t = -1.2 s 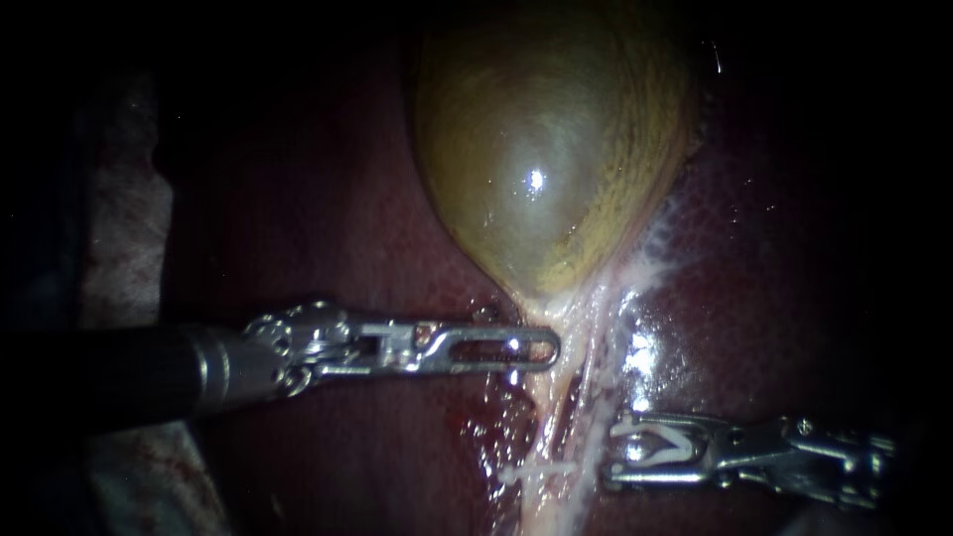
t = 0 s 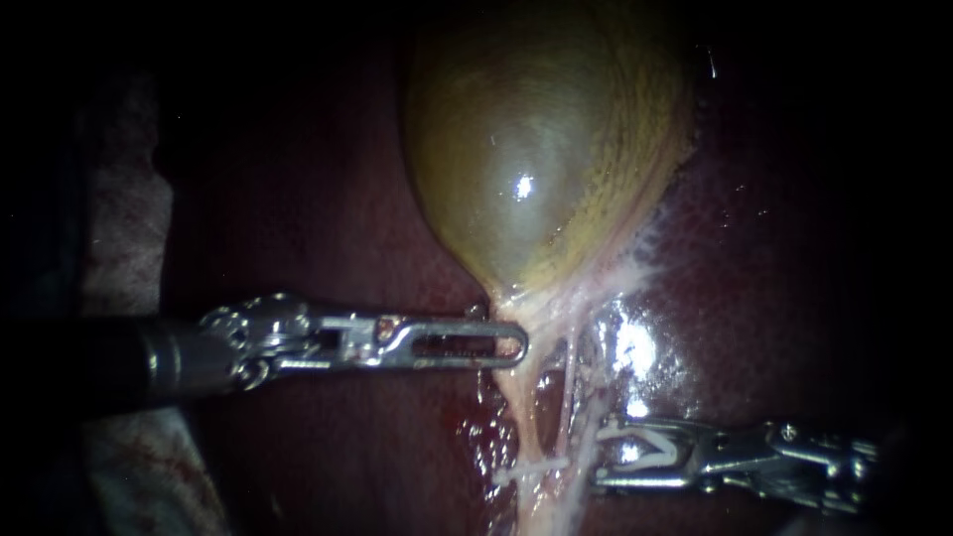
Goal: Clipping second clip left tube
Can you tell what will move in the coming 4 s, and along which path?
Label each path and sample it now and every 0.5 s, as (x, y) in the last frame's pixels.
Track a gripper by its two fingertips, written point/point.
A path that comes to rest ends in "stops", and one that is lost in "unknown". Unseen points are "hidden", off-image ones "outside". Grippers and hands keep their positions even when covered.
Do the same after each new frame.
white surgical clip: (639, 450) (627, 451) (597, 446) (572, 442) (564, 439) (562, 438) (549, 443) (525, 450) (515, 451)
right gripper: (605, 423)/(593, 479) (593, 423)/(579, 482) (564, 419)/(550, 476) (539, 415)/(525, 470) (533, 411)/(517, 467) (531, 409)/(516, 465) (519, 413)/(502, 466) (494, 424)/(477, 472) (482, 427)/(469, 473)

